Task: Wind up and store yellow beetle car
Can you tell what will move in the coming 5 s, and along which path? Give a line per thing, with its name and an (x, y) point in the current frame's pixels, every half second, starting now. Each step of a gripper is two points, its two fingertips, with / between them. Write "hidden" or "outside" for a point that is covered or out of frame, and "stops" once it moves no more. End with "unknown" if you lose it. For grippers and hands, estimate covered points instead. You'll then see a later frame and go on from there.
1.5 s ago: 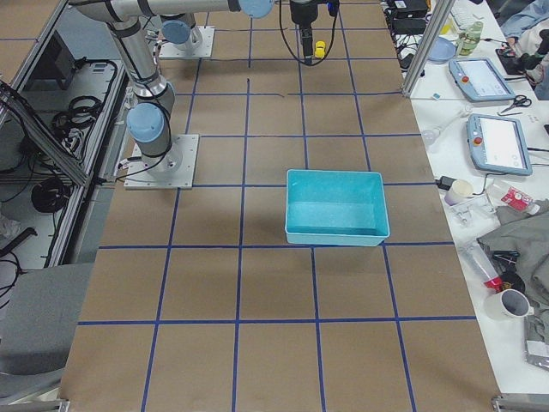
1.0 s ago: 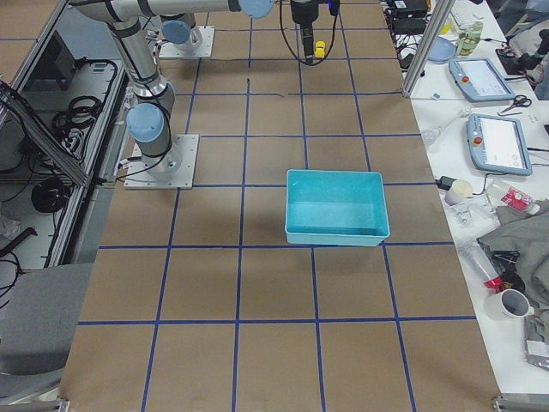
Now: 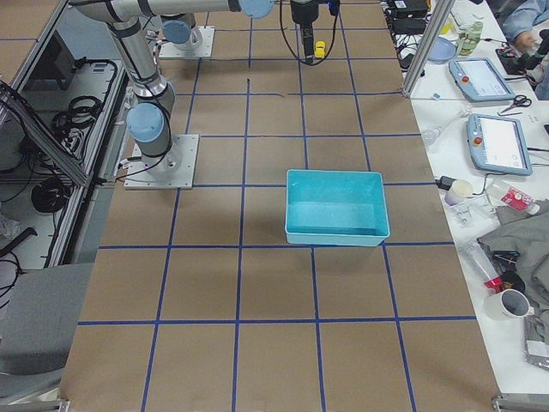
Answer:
robot's left gripper: outside outside outside outside outside outside (302, 14)/(320, 16) (307, 36)/(325, 36) (314, 47)/(331, 47) (314, 50)/(331, 49) (317, 51)/(328, 50)
robot's right gripper: (308, 47)/(310, 63) (307, 47)/(309, 64) (307, 47)/(309, 64) (307, 46)/(309, 63) (306, 50)/(310, 66) (307, 54)/(312, 70) (307, 54)/(312, 71) (307, 54)/(311, 70) (301, 60)/(306, 77) (296, 60)/(301, 77) (295, 57)/(300, 73)

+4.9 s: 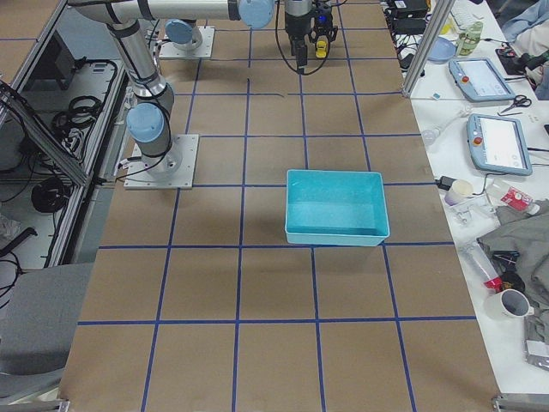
yellow beetle toy car: (322, 50) (324, 53) (327, 57) (328, 60) (328, 62) (328, 58) (328, 52) (327, 47) (327, 42) stops
robot's left gripper: (317, 51)/(329, 50) (321, 50)/(329, 49) (324, 59)/(332, 57) (322, 65)/(331, 64) (324, 64)/(333, 63) (324, 61)/(333, 61) (324, 54)/(332, 53) (324, 47)/(332, 46) (322, 42)/(330, 42) (322, 39)/(329, 39) (322, 36)/(330, 35)
robot's right gripper: (295, 57)/(300, 73) (299, 52)/(306, 69) (306, 49)/(313, 66) (302, 51)/(308, 68) stops

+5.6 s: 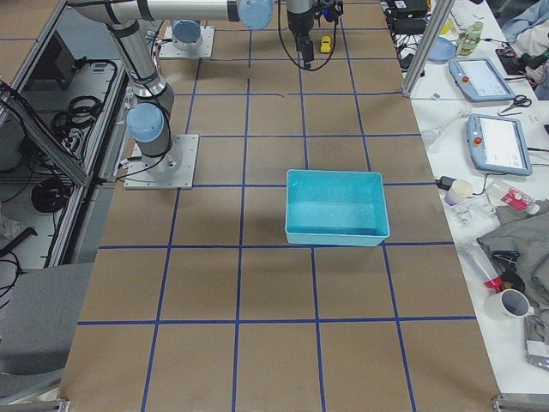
yellow beetle toy car: (326, 45) (325, 71) (323, 97) (323, 108) (323, 119) (323, 124) (323, 124) (323, 124) (323, 124) (323, 124) (331, 147)
robot's left gripper: (321, 27)/(337, 25) (318, 8)/(334, 8) outside outside outside outside outside stops
robot's right gripper: (300, 52)/(308, 69) (300, 52)/(308, 68) (300, 53)/(307, 69) (299, 53)/(309, 69) (305, 66)/(322, 80) (318, 90)/(340, 95) (315, 103)/(336, 104) (315, 112)/(335, 113) (313, 118)/(332, 120) (318, 124)/(328, 126) (328, 117)/(338, 118)

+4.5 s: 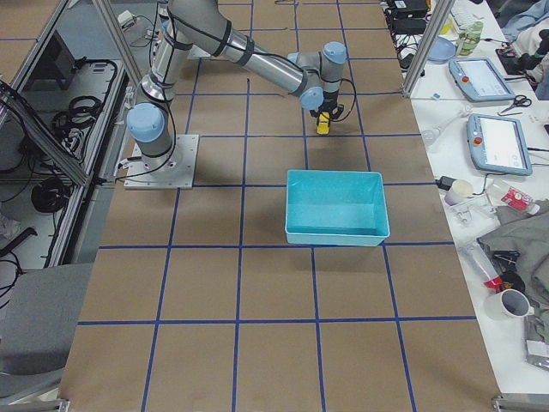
yellow beetle toy car: (323, 124) (331, 148) (340, 173) (343, 188) (340, 194) (337, 200) stops
robot's right gripper: (319, 124)/(328, 126) (329, 116)/(339, 118) (341, 155)/(354, 156) (334, 202)/(347, 203) (334, 202)/(347, 202) (330, 200)/(342, 200) (328, 203)/(340, 203) (327, 193)/(350, 192) (328, 126)/(351, 130) (320, 71)/(336, 80) (315, 55)/(322, 70)

